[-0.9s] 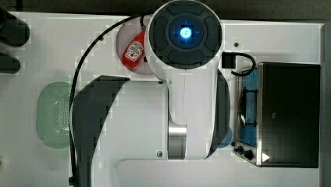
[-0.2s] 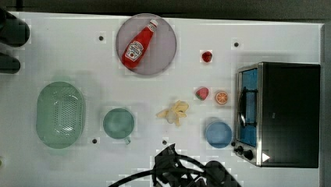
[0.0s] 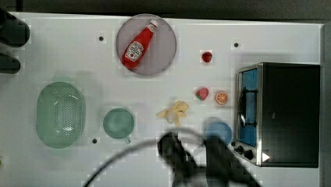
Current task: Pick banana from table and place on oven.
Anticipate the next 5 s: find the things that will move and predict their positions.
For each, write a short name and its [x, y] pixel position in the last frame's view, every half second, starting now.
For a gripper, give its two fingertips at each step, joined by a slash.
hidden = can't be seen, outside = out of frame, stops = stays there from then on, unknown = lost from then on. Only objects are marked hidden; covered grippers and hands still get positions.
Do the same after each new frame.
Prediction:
peeled yellow toy banana: [174, 113] hidden [174, 113] [174, 113] [174, 113] [175, 113] [177, 115] [178, 117] [210, 118] [243, 118] hidden
gripper: [202, 178]/[174, 144] [180, 131]/[162, 109] [183, 127]/[169, 108] [187, 121]/[175, 104] [180, 123]/[170, 109] [174, 115]/[169, 109] [177, 113]/[173, 107] [180, 110]/[174, 102] [202, 120]/[195, 110] [251, 123]/[245, 115] [301, 122]/[293, 114]

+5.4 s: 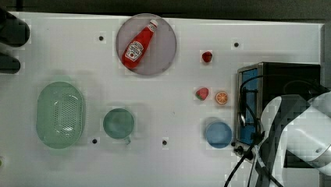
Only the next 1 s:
gripper: [297, 127]/[286, 120] [305, 122]/[278, 106] [307, 115]/[277, 99]

